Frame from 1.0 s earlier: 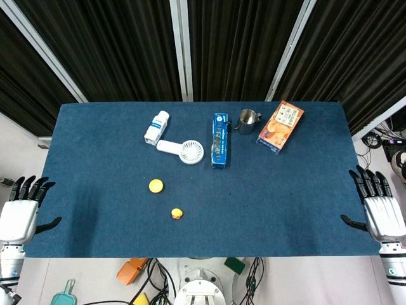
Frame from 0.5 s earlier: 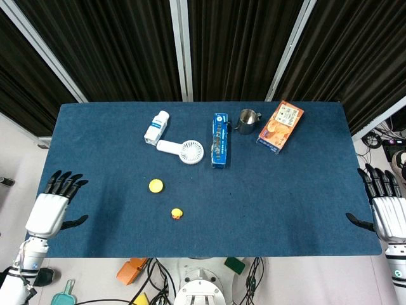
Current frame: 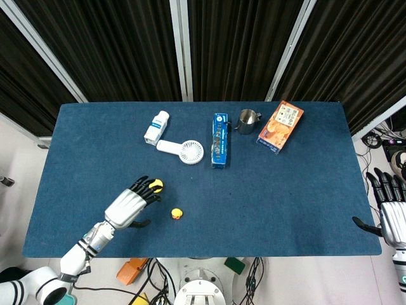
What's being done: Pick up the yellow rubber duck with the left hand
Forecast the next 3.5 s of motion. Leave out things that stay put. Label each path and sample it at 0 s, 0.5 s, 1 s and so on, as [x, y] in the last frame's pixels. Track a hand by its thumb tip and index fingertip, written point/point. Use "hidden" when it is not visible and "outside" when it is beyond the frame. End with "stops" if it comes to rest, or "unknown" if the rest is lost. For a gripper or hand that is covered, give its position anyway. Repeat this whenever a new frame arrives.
yellow rubber duck: [177, 213] [177, 213] [177, 213] [172, 201] [158, 182] [155, 184] stops
left robot hand: [150, 221]/[161, 199] [167, 220]/[177, 203] [172, 219]/[181, 207] [168, 206]/[176, 194] [156, 187]/[161, 174] [153, 190]/[159, 175] [153, 190]/[160, 173] [125, 183]/[128, 160]

